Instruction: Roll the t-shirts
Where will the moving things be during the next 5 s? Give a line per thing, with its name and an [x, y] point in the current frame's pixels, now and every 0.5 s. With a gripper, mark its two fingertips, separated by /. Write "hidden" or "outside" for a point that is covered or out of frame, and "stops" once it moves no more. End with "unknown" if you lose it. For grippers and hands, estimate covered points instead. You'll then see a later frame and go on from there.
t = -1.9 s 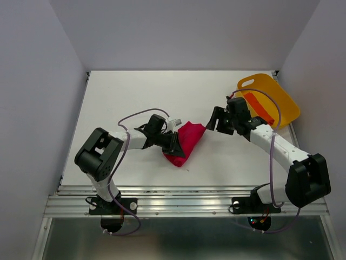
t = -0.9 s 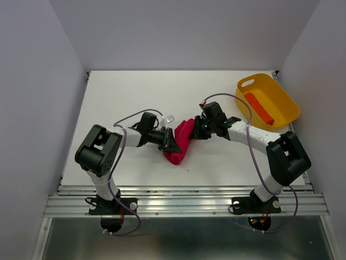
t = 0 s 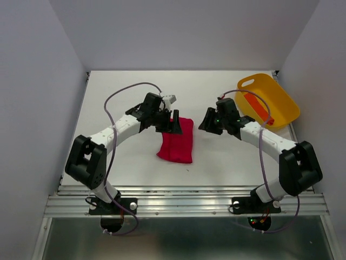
crimson t-shirt: [177, 141] [177, 141] [177, 141] [177, 141] [177, 141] [177, 141] [177, 140] [180, 139] [189, 145] [194, 148] [194, 149]
robot's left gripper: [172, 132]/[182, 133] [172, 129]/[184, 130] [174, 129]/[187, 130] [172, 134]/[187, 135] [174, 134]/[187, 134] [178, 140]/[193, 142] [179, 142]/[193, 145] [184, 140]/[190, 141] [197, 149]/[199, 149] [198, 152]/[200, 152] [197, 152]/[199, 151]
robot's right gripper: [199, 127]/[206, 130] [207, 126]/[215, 129] [207, 128]/[215, 131] [207, 128]/[216, 131] [205, 130]/[213, 132] [202, 138]/[209, 142] [202, 141]/[211, 145] [203, 141]/[212, 145] [200, 134]/[208, 138] [200, 135]/[205, 138] [197, 133]/[209, 139]

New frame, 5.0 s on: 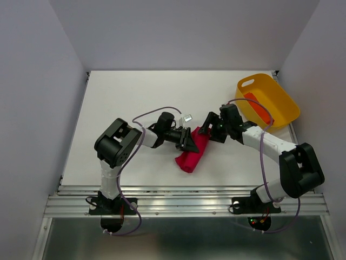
robot's left gripper: [197, 152]/[199, 151] [197, 151]/[200, 150] [196, 148]/[200, 148] [185, 141]/[196, 145] [185, 146]/[197, 156] [192, 154]/[192, 154] [188, 151]/[188, 152] [189, 154]/[190, 154] [188, 155]/[189, 155] [188, 154]/[189, 154] [179, 150]/[184, 150]
robot's right gripper: [197, 133]/[208, 139] [198, 135]/[210, 141] [201, 137]/[202, 138] [201, 136]/[202, 137] [200, 135]/[202, 136] [200, 135]/[202, 136] [198, 133]/[204, 137] [205, 131]/[205, 132] [203, 135]/[203, 135] [198, 134]/[198, 134] [198, 133]/[198, 133]

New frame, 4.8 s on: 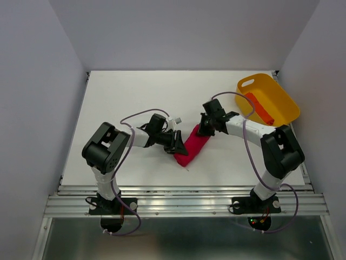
crimson t-shirt: [192, 145] [192, 142] [191, 142] [192, 142] [194, 140] [195, 139] [196, 138] [195, 138] [196, 138] [191, 137] [191, 140]
robot's left gripper: [184, 155]/[188, 154] [175, 135]/[180, 135] [182, 147]/[187, 147] [182, 146]/[186, 146] [179, 135]/[184, 135] [181, 139]/[186, 139] [178, 138]/[183, 138] [168, 135]/[179, 134] [167, 146]/[179, 145] [169, 145]/[180, 143] [162, 139]/[173, 136]
robot's right gripper: [198, 134]/[198, 134] [197, 132]/[197, 132] [196, 132]/[196, 132] [195, 130]/[195, 130] [203, 121]/[207, 122] [211, 131]/[214, 131] [212, 130]/[215, 131] [212, 127]/[223, 129] [207, 136]/[220, 139] [206, 135]/[208, 135] [204, 142]/[211, 145]

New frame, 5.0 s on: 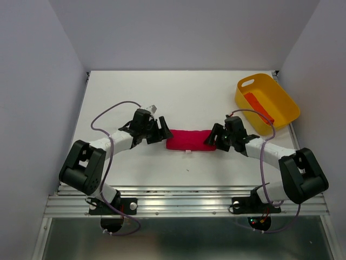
crimson t-shirt: [191, 140] [191, 140] [191, 140] [189, 139] [188, 138] [188, 138] [187, 137] [186, 138] [176, 141] stops
robot's left gripper: [162, 139]/[173, 136] [161, 142]/[173, 136] [163, 143]/[174, 135] [164, 144]/[175, 136] [166, 152]/[174, 142] [169, 148]/[176, 137] [173, 142]/[173, 141] [170, 143]/[171, 142] [160, 147]/[161, 146] stops
robot's right gripper: [203, 142]/[213, 146] [205, 138]/[218, 146] [203, 139]/[215, 148] [207, 139]/[209, 141] [207, 139]/[208, 139] [206, 138]/[207, 139] [205, 139]/[206, 139] [203, 134]/[213, 138] [214, 116]/[225, 120] [233, 90]/[246, 96] [228, 79]/[240, 84]

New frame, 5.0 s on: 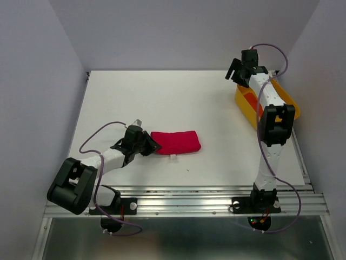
crimson t-shirt: [175, 142] [174, 143] [174, 143] [174, 142] [175, 142] [176, 142] [176, 142] [178, 126] [188, 106] [218, 88] [227, 92]
yellow plastic basket: [267, 102] [253, 103] [238, 103] [231, 102] stops
orange rolled t-shirt: [259, 109] [247, 107] [234, 109] [229, 110] stops
robot's left gripper: [159, 148]/[160, 147] [157, 148]/[158, 147] [157, 148]/[158, 147] [158, 145]/[159, 144] [158, 146]/[160, 145] [159, 146]/[160, 145] [159, 146]/[160, 145] [160, 141]/[161, 140] [166, 104]/[167, 103] [200, 84]/[201, 83] [213, 93]/[214, 93]
robot's right gripper: [228, 79]/[240, 84] [208, 91]/[219, 94] [193, 108]/[204, 108] [205, 110]/[218, 112] [198, 137]/[210, 145] [191, 141]/[201, 150] [191, 143]/[197, 148] [195, 139]/[195, 139] [205, 107]/[205, 107] [238, 89]/[238, 89] [244, 94]/[244, 95]

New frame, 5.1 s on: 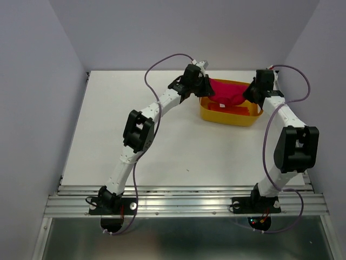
crimson t-shirt: [228, 93] [228, 96] [227, 96] [223, 98] [215, 101] [213, 100] [216, 103] [216, 106] stops
yellow plastic basket: [231, 102] [231, 102] [231, 102] [226, 103] [218, 108] [214, 109] stops
orange rolled t-shirt: [229, 110] [229, 110] [229, 110] [224, 111] [215, 116] [212, 118] stops
robot's left gripper: [213, 94]/[214, 94] [215, 96]/[217, 96] [217, 95]/[218, 95] [208, 98]/[209, 98] [195, 104]/[197, 104] [197, 98]/[199, 98] [200, 104]/[201, 105] [199, 106]/[200, 107] stops
robot's right gripper: [245, 94]/[245, 95] [244, 97]/[245, 98] [245, 99]/[245, 100] [240, 100]/[241, 101] [229, 106]/[229, 106] [230, 103]/[230, 103] [233, 103]/[233, 103] [232, 107]/[232, 107] stops

